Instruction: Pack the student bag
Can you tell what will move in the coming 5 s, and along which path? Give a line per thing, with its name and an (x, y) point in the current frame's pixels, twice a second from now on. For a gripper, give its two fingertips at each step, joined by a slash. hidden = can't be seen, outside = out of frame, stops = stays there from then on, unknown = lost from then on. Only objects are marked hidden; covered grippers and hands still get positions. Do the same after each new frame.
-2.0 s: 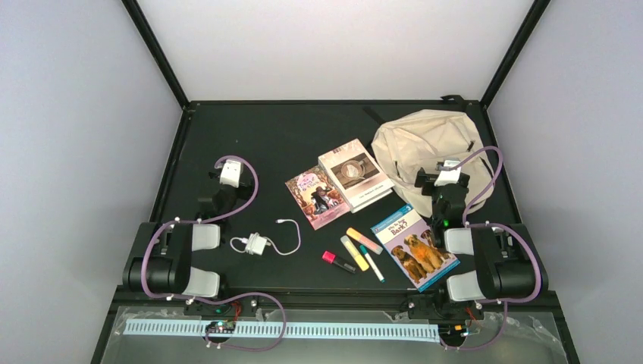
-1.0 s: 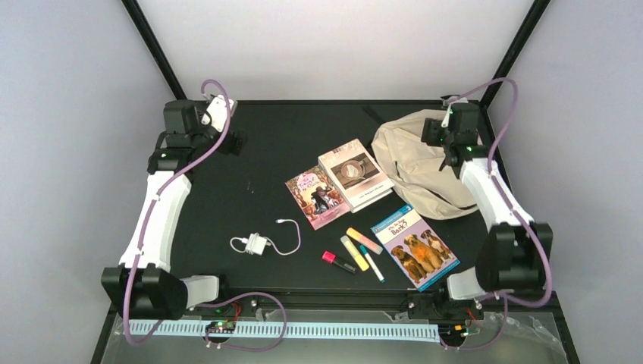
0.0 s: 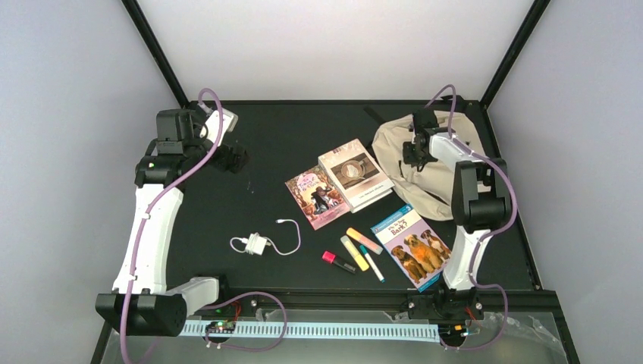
cream backpack: (430, 162) (417, 132) (320, 171) (312, 191) (312, 191) (313, 191) (316, 185) (318, 180) (319, 183) stops
pink illustrated book: (318, 197) (318, 197) (285, 221) (266, 239) stops
white book with coffee cup cover: (356, 175) (356, 175) hidden hidden hidden hidden hidden (306, 211) (309, 215) stops
white charger with cable: (261, 242) (261, 242) (261, 243) (252, 254) stops
left gripper: (246, 158)/(239, 171) (245, 159)/(238, 173) (245, 165)/(238, 179) (263, 182)/(253, 193) (285, 200)/(268, 207) (295, 208)/(279, 212) (298, 196)/(288, 199) (298, 182)/(293, 185) stops
right gripper: (406, 154)/(409, 164) (408, 129)/(409, 135) (326, 176)/(329, 181) (325, 192)/(331, 200) (352, 194)/(356, 206) (362, 205)/(363, 213) (363, 182)/(365, 187) (354, 173)/(359, 181) (331, 191)/(341, 202) (319, 201)/(328, 210) (326, 202)/(332, 208)

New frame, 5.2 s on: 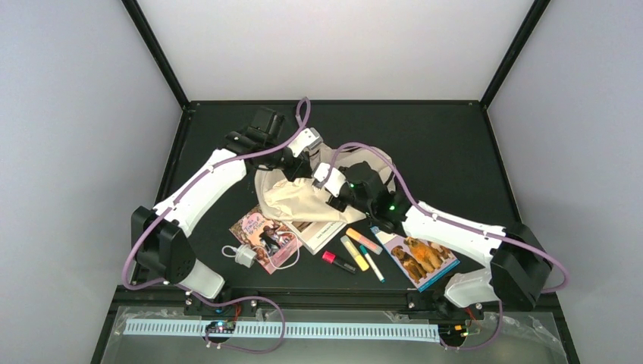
cream backpack: (321, 185) (318, 186) (318, 186) (317, 187) (316, 188) (312, 191) (307, 195) (305, 196) stops
white charger with cable: (252, 254) (251, 255) (251, 255) (251, 255) (251, 256) (247, 260) (244, 266) stops
left gripper: (298, 178)/(293, 180) (294, 180)/(289, 182) (295, 180)/(290, 182) (295, 180)/(290, 182) (294, 182)/(289, 184) (289, 187)/(284, 189) (286, 189)/(281, 191) (284, 189)/(279, 191) (292, 193)/(283, 194) (306, 198)/(291, 198) (320, 198)/(304, 199)
right gripper: (329, 202)/(334, 207) (378, 186)/(382, 192) (343, 182)/(349, 191) (331, 184)/(335, 190) (341, 182)/(343, 187) (380, 180)/(382, 184) (391, 184)/(393, 188) stops

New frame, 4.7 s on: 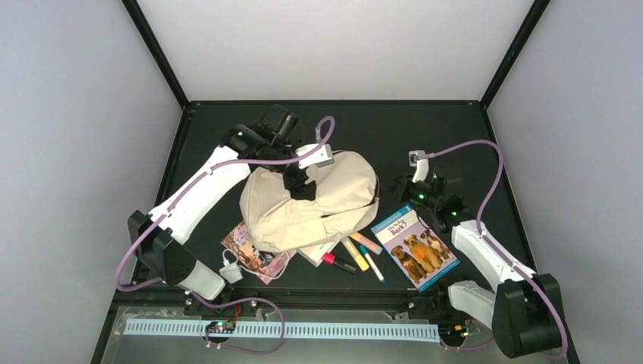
cream backpack: (306, 200) (308, 201) (309, 202) (310, 202) (313, 196) (323, 189) (323, 158) (330, 169) (334, 174) stops
white book with coffee cup cover: (313, 229) (313, 229) (313, 229) (313, 229) (313, 230) (321, 239) stops
black highlighter with pink cap: (339, 262) (339, 262) (339, 262) (339, 262) (340, 263) (356, 277) stops
yellow highlighter: (355, 253) (355, 253) (355, 253) (355, 253) (355, 253) (368, 265) stops
peach highlighter: (364, 240) (364, 240) (364, 240) (364, 240) (364, 240) (379, 253) stops
left gripper: (313, 198)/(295, 199) (326, 198)/(310, 199) (339, 198)/(325, 200) (347, 198)/(337, 200) (335, 185)/(330, 187) (322, 185)/(318, 187) (318, 158)/(314, 160) (330, 175)/(325, 182) (345, 188)/(340, 197) (347, 188)/(341, 198) (344, 201)/(338, 210)
right gripper: (388, 185)/(390, 189) (388, 185)/(390, 189) (388, 184)/(390, 188) (388, 184)/(390, 188) (387, 157)/(389, 161) (383, 131)/(385, 135) (381, 135)/(383, 139) (368, 162)/(370, 166) (367, 176)/(369, 180) stops

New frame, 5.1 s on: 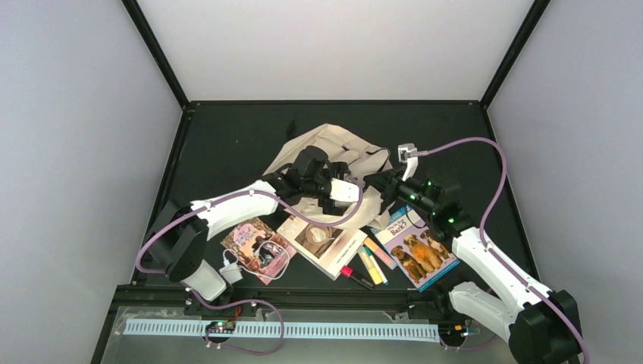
cream backpack: (332, 177) (331, 178) (333, 184) (331, 187) (327, 192) (329, 195) (330, 196) (330, 197) (330, 196) (333, 194) (339, 191)
left gripper: (343, 205)/(337, 214) (336, 202)/(332, 206) (322, 203)/(318, 207) (313, 204)/(309, 208) (311, 208)/(306, 213) (355, 203)/(342, 213) (365, 199)/(352, 208) (363, 202)/(353, 209) (356, 204)/(349, 208) (341, 199)/(336, 202) (317, 198)/(313, 202)
right gripper: (364, 178)/(366, 182) (372, 173)/(374, 177) (395, 164)/(397, 168) (391, 153)/(393, 157) (389, 159)/(391, 163) (389, 166)/(391, 170) (389, 168)/(391, 172) (389, 168)/(391, 172) (389, 164)/(391, 168) (389, 150)/(391, 154) (384, 129)/(386, 134)

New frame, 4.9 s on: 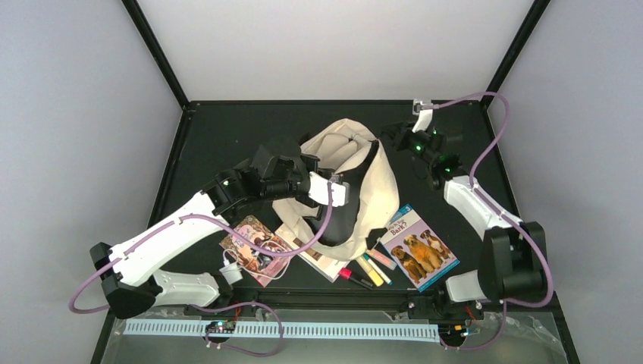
cream backpack: (340, 191) (336, 194) (316, 186) (297, 182) (297, 185) (298, 188) (300, 191) (300, 191) (301, 192) (304, 195) (305, 199)
blue-edged dog book: (415, 247) (415, 247) (415, 247) (415, 247) (414, 246) (414, 245) (414, 245) (407, 233) (395, 211) (388, 196) (386, 192)
left gripper: (318, 201)/(314, 205) (305, 180)/(301, 184) (287, 155)/(283, 159) (273, 144)/(269, 148) (272, 151)/(268, 155) (272, 157)/(268, 161) (274, 161)/(270, 165) (272, 164)/(268, 168) (273, 168)/(269, 172) (282, 177)/(278, 181) (303, 164)/(298, 167)
right gripper: (384, 131)/(386, 135) (386, 119)/(390, 127) (392, 141)/(400, 152) (415, 193)/(417, 210) (414, 218)/(424, 237) (415, 231)/(430, 251) (417, 222)/(434, 242) (413, 219)/(426, 235) (406, 207)/(414, 217) (403, 199)/(409, 204) (397, 191)/(403, 195)

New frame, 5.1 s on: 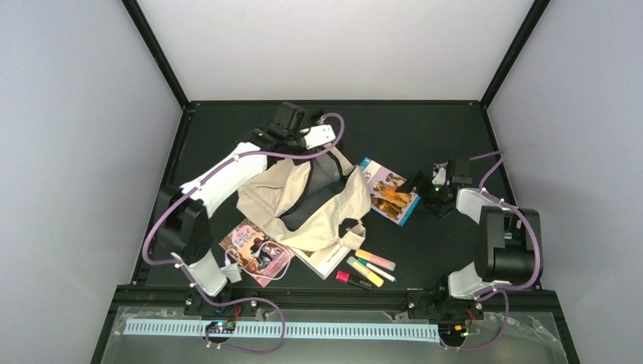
cream backpack: (305, 200) (318, 190) (321, 190) (321, 190) (316, 186) (310, 169) (314, 164) (314, 164) (314, 165) (313, 165) (313, 170)
blue-edged dog book: (386, 191) (380, 187) (361, 179) (352, 173) (355, 172) (372, 178) (370, 179) (380, 171) (394, 161) (407, 151) (405, 138)
left gripper: (309, 160)/(304, 162) (330, 162)/(325, 164) (333, 165)/(328, 167) (331, 164)/(326, 166) (323, 154)/(318, 156) (317, 137)/(312, 139) (342, 153)/(337, 155) (336, 147)/(331, 149) (331, 140)/(326, 142) (326, 132)/(321, 134) (314, 130)/(309, 132)
right gripper: (396, 189)/(402, 193) (393, 185)/(398, 189) (384, 175)/(389, 180) (384, 170)/(388, 178) (389, 170)/(394, 178) (400, 180)/(405, 185) (394, 182)/(400, 187) (396, 175)/(401, 179) (403, 166)/(408, 171) (411, 157)/(416, 162) (411, 149)/(416, 155)

